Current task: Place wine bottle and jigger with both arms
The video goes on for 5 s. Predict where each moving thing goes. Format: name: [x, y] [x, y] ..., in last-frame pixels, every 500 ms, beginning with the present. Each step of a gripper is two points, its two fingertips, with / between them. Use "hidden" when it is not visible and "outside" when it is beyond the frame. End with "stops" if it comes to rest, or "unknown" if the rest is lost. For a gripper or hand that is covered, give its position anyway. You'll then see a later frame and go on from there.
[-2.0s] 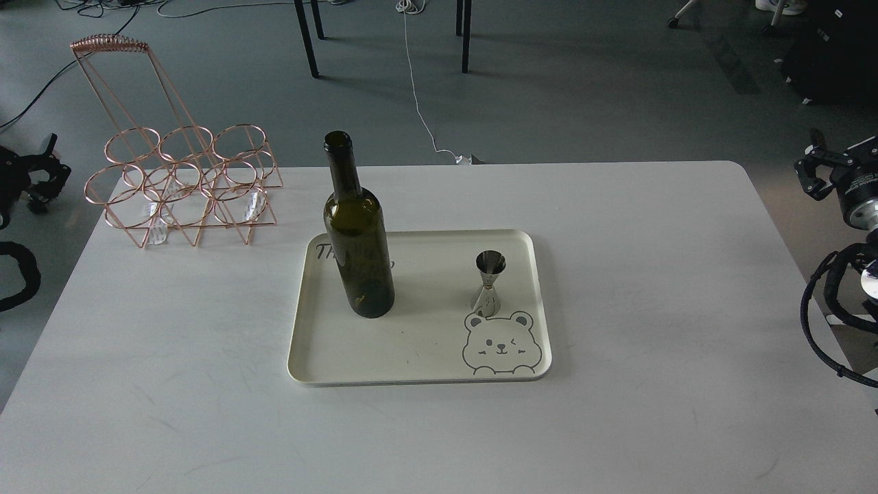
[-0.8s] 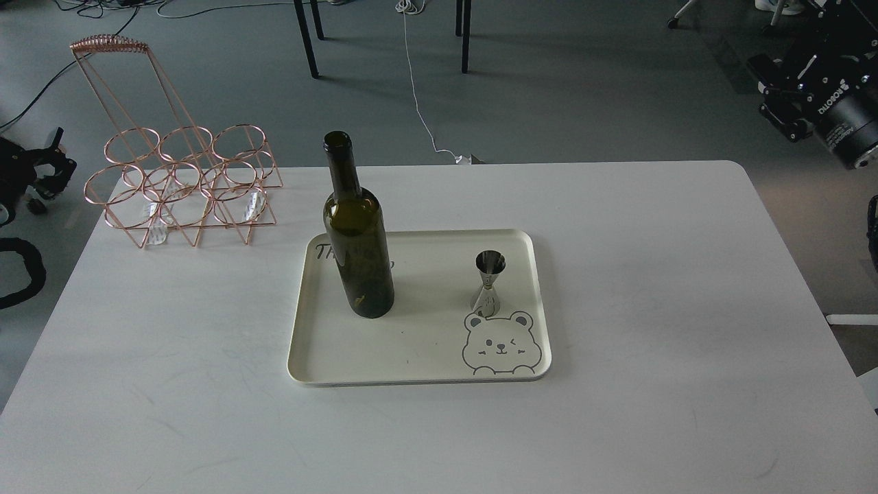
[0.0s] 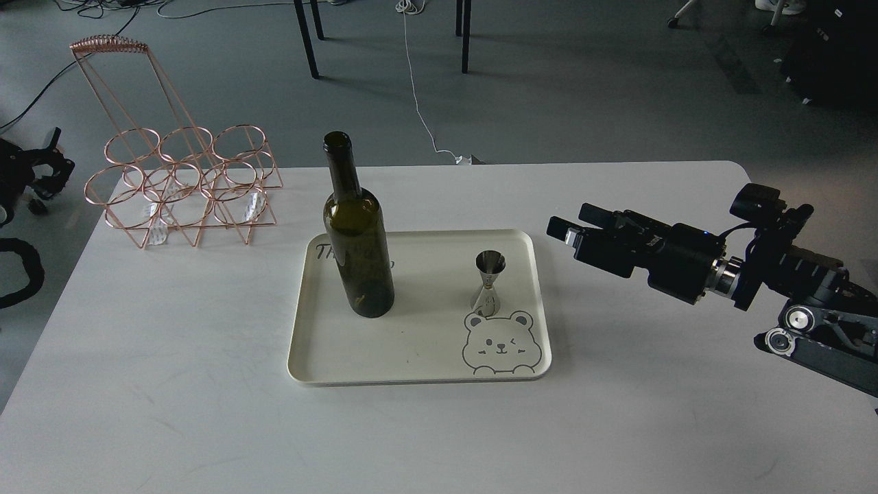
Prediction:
steel jigger: [488, 283] [488, 283] [488, 283] [488, 283] [487, 284] [504, 258] [570, 223] [664, 251] [672, 264] [668, 265] [664, 273]
robot's left gripper: outside/[50, 128] outside/[47, 130] outside/[41, 135] outside/[40, 131] outside/[31, 125] outside/[29, 123] outside/[14, 120] stops
robot's right gripper: [547, 231]/[576, 217] [501, 288]/[530, 258] [466, 284]/[491, 260] [460, 289]/[479, 269] [466, 290]/[477, 276] [475, 271]/[479, 267] [551, 194]/[555, 191] [643, 223]/[648, 221] [653, 233]/[660, 231] [649, 239]/[664, 235] [642, 253]/[670, 246]

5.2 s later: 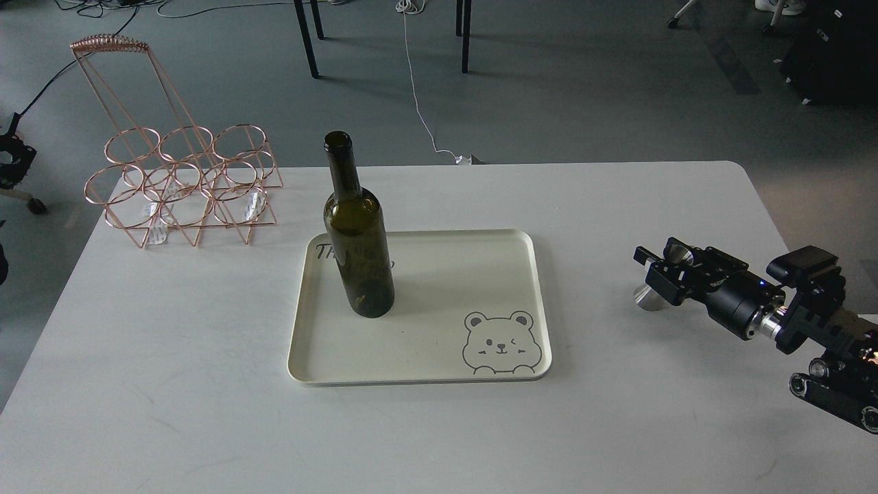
dark green wine bottle: [358, 235] [358, 235] [358, 235] [358, 235] [358, 235] [358, 235] [358, 235] [356, 229] [324, 172] [246, 104] [187, 76]
robot's left gripper: outside/[8, 114] outside outside outside [278, 127]/[235, 100] [349, 183]/[312, 147] [367, 177]/[335, 150] [360, 174]/[348, 164] [323, 88]/[310, 78] outside outside
robot's right gripper: [637, 254]/[669, 245] [670, 214]/[706, 202] outside/[821, 27] outside/[876, 4] outside outside outside outside outside stops

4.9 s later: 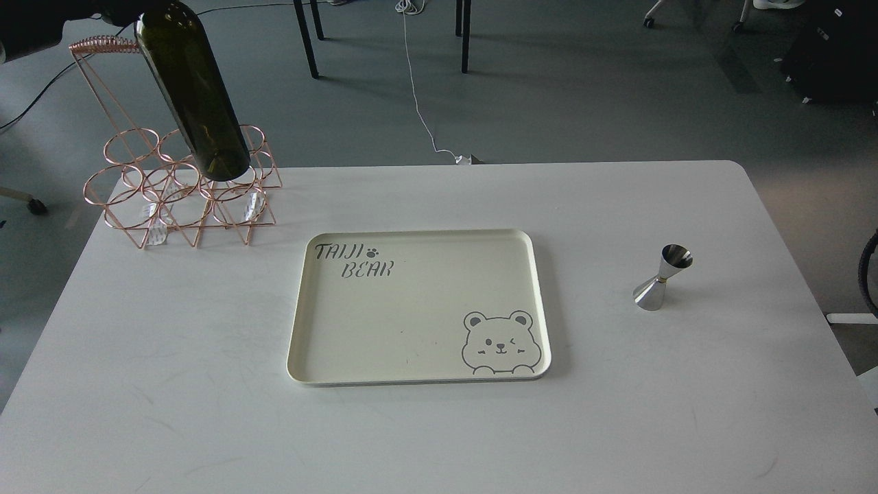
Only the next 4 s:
dark green wine bottle: [185, 71] [193, 96] [195, 100] [207, 125] [214, 144] [214, 155] stops
robot's left gripper: outside [173, 5]/[159, 0] [178, 9]/[164, 5] [193, 54]/[178, 51] [209, 78]/[187, 73] [213, 77]/[168, 71] outside outside outside

